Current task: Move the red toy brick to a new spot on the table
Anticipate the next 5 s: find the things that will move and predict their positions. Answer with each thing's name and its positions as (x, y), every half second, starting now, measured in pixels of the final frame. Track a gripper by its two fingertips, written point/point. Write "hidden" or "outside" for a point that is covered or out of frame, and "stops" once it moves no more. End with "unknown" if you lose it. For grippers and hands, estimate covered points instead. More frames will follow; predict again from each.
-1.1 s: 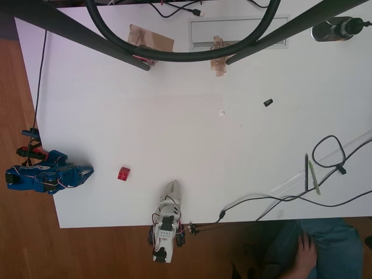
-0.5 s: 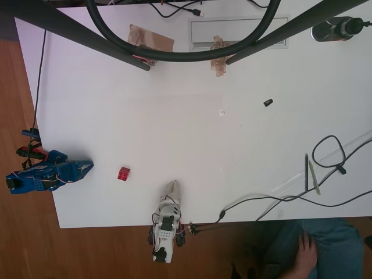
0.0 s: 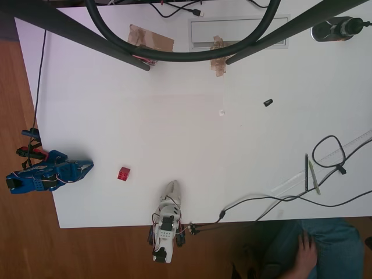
red toy brick: (124, 174) (124, 174) (124, 174) (124, 174) (124, 174) (124, 173) (124, 173) (123, 173) (121, 173) (130, 174) (145, 175)
gripper: (94, 163)/(94, 163) (94, 164)/(94, 164) (96, 166)/(96, 166) (101, 167)/(101, 167) (120, 175)/(121, 169) (125, 181)/(128, 173) (126, 178)/(128, 170) (126, 177)/(127, 172) (121, 175)/(123, 170) (132, 179)/(134, 174) (149, 179)/(151, 174)

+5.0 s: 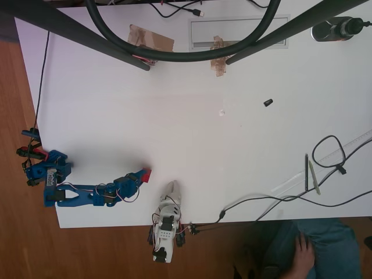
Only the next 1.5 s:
red toy brick: (145, 175) (156, 172) (158, 164) (158, 163)
gripper: (149, 179)/(151, 174) (161, 179)/(163, 174) (160, 168)/(163, 163) (160, 169)/(164, 164)

